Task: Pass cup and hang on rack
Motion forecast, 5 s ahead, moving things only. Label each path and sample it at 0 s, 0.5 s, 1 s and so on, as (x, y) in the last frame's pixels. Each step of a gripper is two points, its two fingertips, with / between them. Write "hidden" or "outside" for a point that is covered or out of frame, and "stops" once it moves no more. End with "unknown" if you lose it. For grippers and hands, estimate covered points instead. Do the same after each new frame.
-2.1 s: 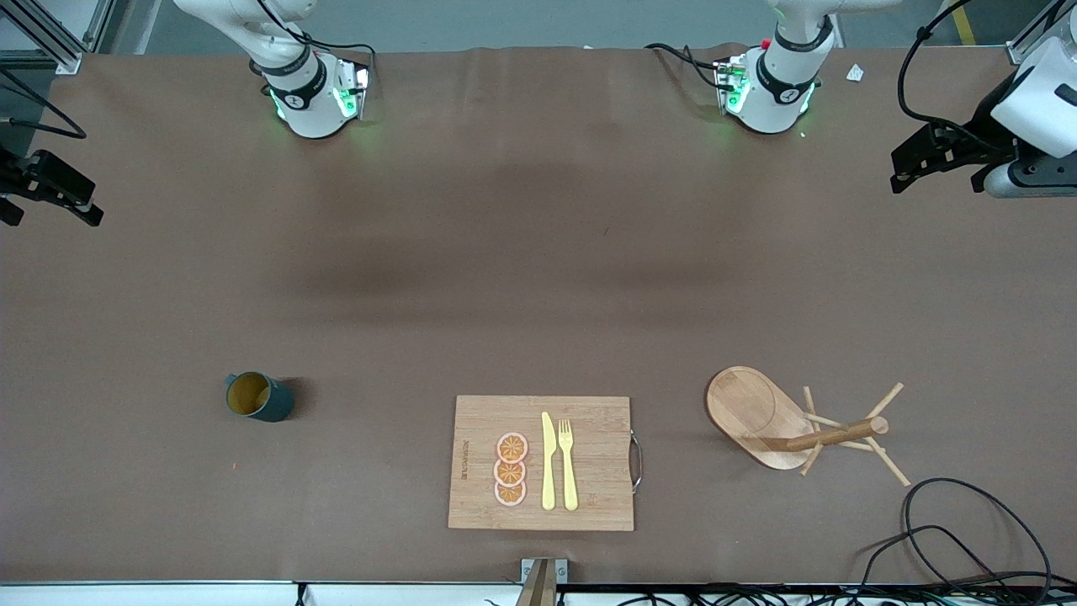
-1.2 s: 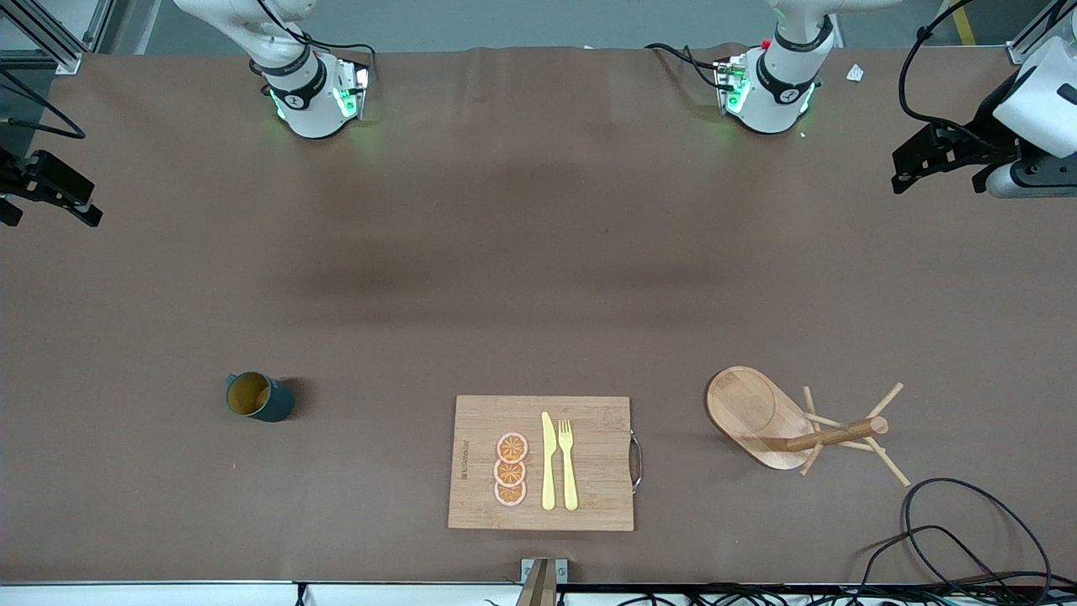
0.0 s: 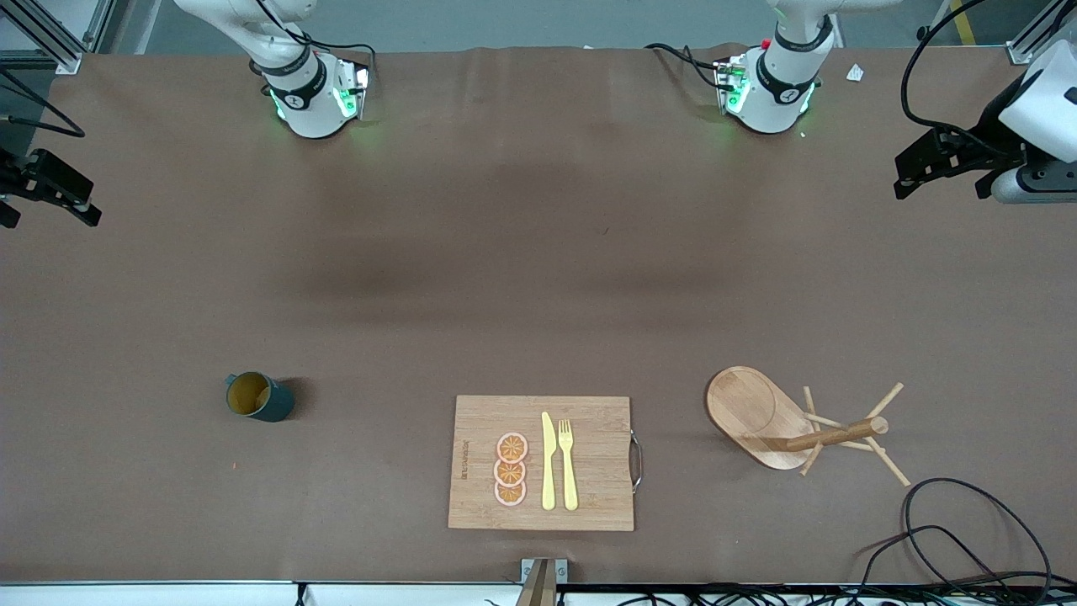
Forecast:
robot's right gripper: (19, 221)/(95, 220) (19, 221)/(95, 220) (19, 221)/(95, 220) (18, 221)/(94, 220) (18, 221)/(94, 220) (18, 221)/(93, 220) (18, 221)/(93, 220) (40, 235)/(113, 233) (159, 338)/(218, 334) (231, 384)/(280, 385) (261, 392)/(290, 393)

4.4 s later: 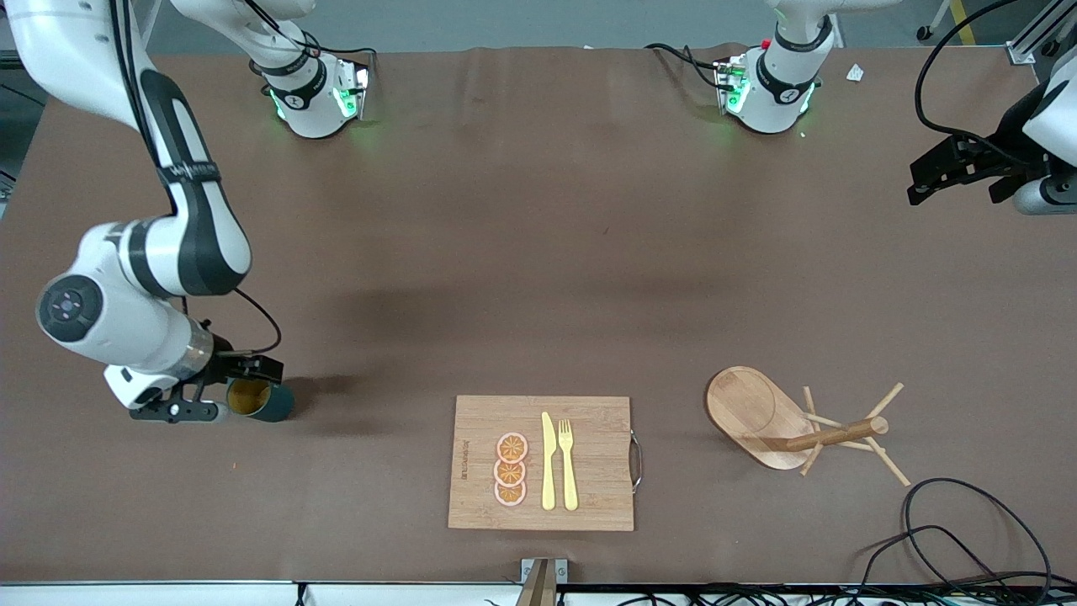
dark teal cup: (259, 397) (261, 399) (262, 401) (314, 399) (456, 348) (558, 323) (591, 315) stops
robot's left gripper: (914, 199)/(989, 197) (913, 200)/(988, 198) (923, 201)/(998, 198) (922, 201)/(998, 197) (924, 200)/(999, 196) (923, 200)/(998, 196) (909, 208)/(983, 206) (889, 231)/(961, 231) (874, 238)/(946, 240) (835, 233)/(911, 239) (704, 255)/(769, 250)
robot's right gripper: (224, 377)/(274, 378) (255, 391)/(291, 393) (272, 399)/(274, 399) (325, 391)/(327, 391) (463, 342)/(465, 342) (570, 314)/(572, 313) (602, 309)/(603, 309) (604, 307)/(607, 307) (588, 310)/(627, 311) (529, 340)/(581, 348) (325, 382)/(382, 400)

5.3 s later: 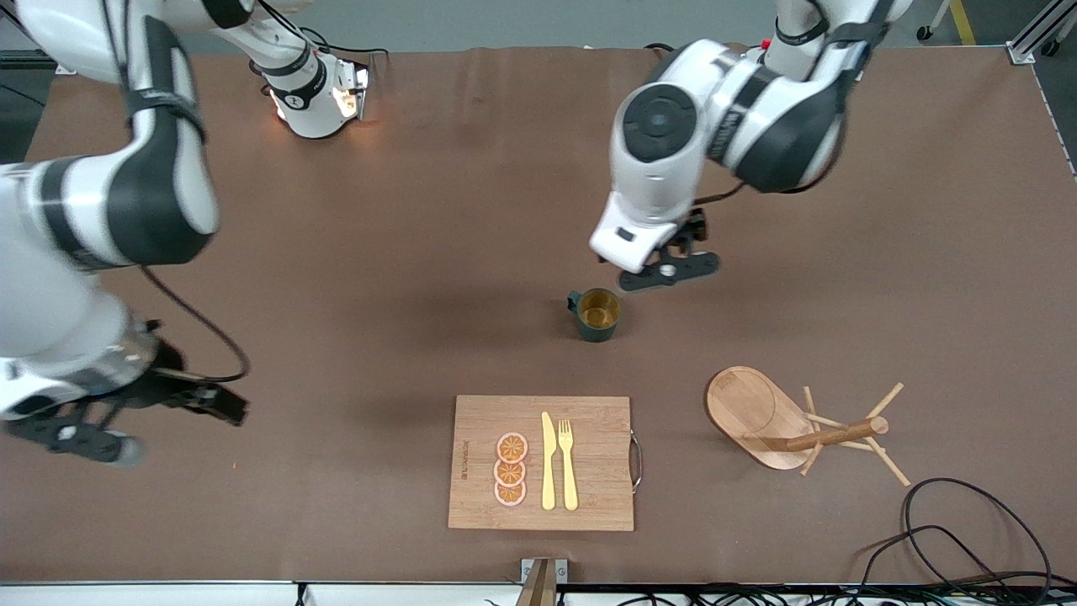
robot's left gripper: (621, 260)/(678, 248) (545, 265)/(590, 243) (540, 282)/(575, 253) (553, 305)/(582, 274) (559, 309)/(585, 282) (566, 308)/(586, 286) (569, 301)/(587, 281) (571, 298)/(584, 283) (574, 300)/(586, 285) (579, 301)/(587, 291) (582, 310)/(589, 302)
robot's right gripper: (175, 402)/(235, 419) (58, 370)/(126, 378) (6, 307)/(76, 313) (12, 272)/(84, 277) (3, 266)/(76, 271) (2, 263)/(75, 268) (1, 260)/(74, 265) outside/(72, 265) stops

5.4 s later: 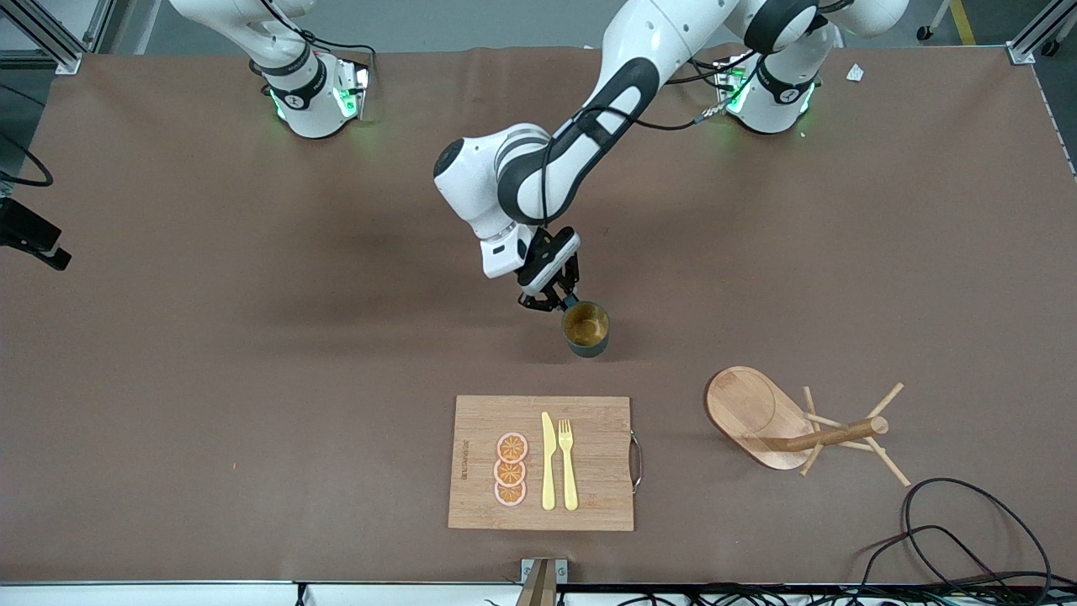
dark teal cup: (586, 328) (632, 331) (678, 333) (729, 346) (778, 370) (805, 402) (792, 411) (773, 414) (782, 418) (802, 423) (812, 427)
robot's left gripper: (570, 312)/(576, 304) (582, 312)/(588, 302) (643, 311)/(648, 300) (711, 322)/(714, 309) (778, 347)/(779, 333) (800, 379)/(797, 364) (800, 401)/(796, 386) (778, 395)/(776, 381) (785, 397)/(784, 385) (813, 405)/(811, 392) (818, 408)/(816, 395)

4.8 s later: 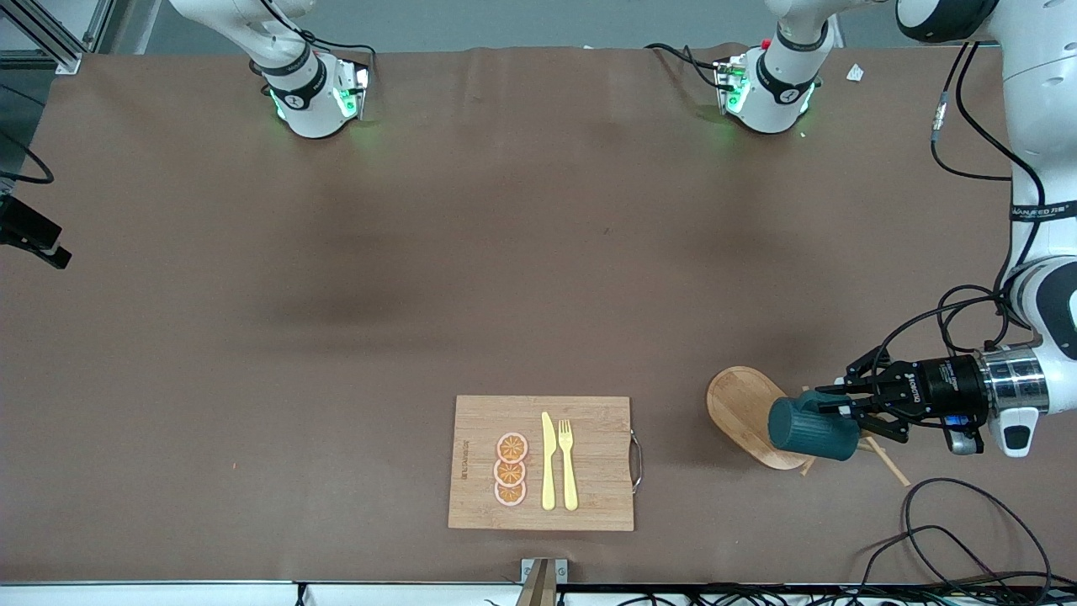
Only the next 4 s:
robot's left gripper: (821, 407)/(819, 395) (816, 408)/(814, 396) (819, 417)/(814, 390) (838, 422)/(832, 366) (848, 366)/(855, 312) (809, 328)/(848, 290) (883, 310)/(949, 290) (974, 231)/(1053, 218) (944, 180)/(1014, 169)

